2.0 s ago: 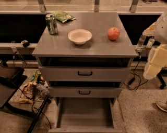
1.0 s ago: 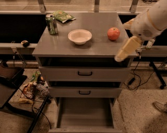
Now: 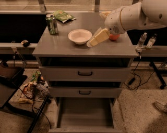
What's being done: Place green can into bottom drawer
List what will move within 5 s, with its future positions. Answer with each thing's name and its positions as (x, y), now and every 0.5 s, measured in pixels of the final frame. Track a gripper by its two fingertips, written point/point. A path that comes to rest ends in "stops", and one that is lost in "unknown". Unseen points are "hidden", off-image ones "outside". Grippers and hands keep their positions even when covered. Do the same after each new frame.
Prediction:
green can: (52, 24) (52, 24) (52, 24) (52, 24) (52, 24) (52, 24) (52, 24) (51, 24) (49, 25) (52, 17) (56, 5)
robot gripper: (88, 45)/(100, 14) (78, 39)/(92, 12) (67, 32)/(85, 9) (58, 27)/(77, 8) (51, 25)/(70, 8) (44, 23)/(63, 8) (40, 24)/(55, 12) (41, 25)/(51, 18) (42, 25)/(49, 19) (45, 17)/(52, 10) (46, 2)/(54, 0)

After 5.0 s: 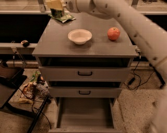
green can: (56, 5) (55, 13) (68, 39) (76, 68) (76, 76) (79, 81) (87, 94) (92, 102) (91, 103) (91, 104) (93, 105)
robot gripper: (46, 2)/(54, 0) (45, 11)/(54, 8) (58, 39)/(68, 31) (67, 68)/(76, 60) (68, 77)/(77, 68) (72, 82)/(80, 74) (80, 95)/(88, 88) (86, 102)/(93, 95) (85, 104)/(92, 97) (86, 105)/(92, 98) (89, 107)/(94, 99)

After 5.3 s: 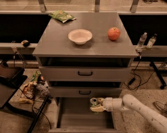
green can: (95, 106) (95, 105) (94, 105) (90, 111) (88, 113) (87, 113) (84, 115) stops
robot gripper: (91, 109)/(95, 99) (91, 108)/(95, 99) (90, 109)/(94, 99) (87, 114)/(90, 105) (85, 116)/(88, 107) (84, 117)/(87, 108) (81, 117)/(85, 109) (81, 117)/(85, 109) (81, 118)/(84, 109) (82, 119)/(85, 108) (85, 122)/(89, 106)

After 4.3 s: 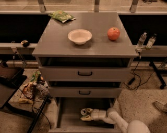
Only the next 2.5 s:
robot gripper: (81, 119)/(84, 109) (84, 121)/(88, 107) (87, 123)/(91, 105) (91, 125)/(96, 103) (97, 124)/(102, 102) (100, 124)/(107, 101)

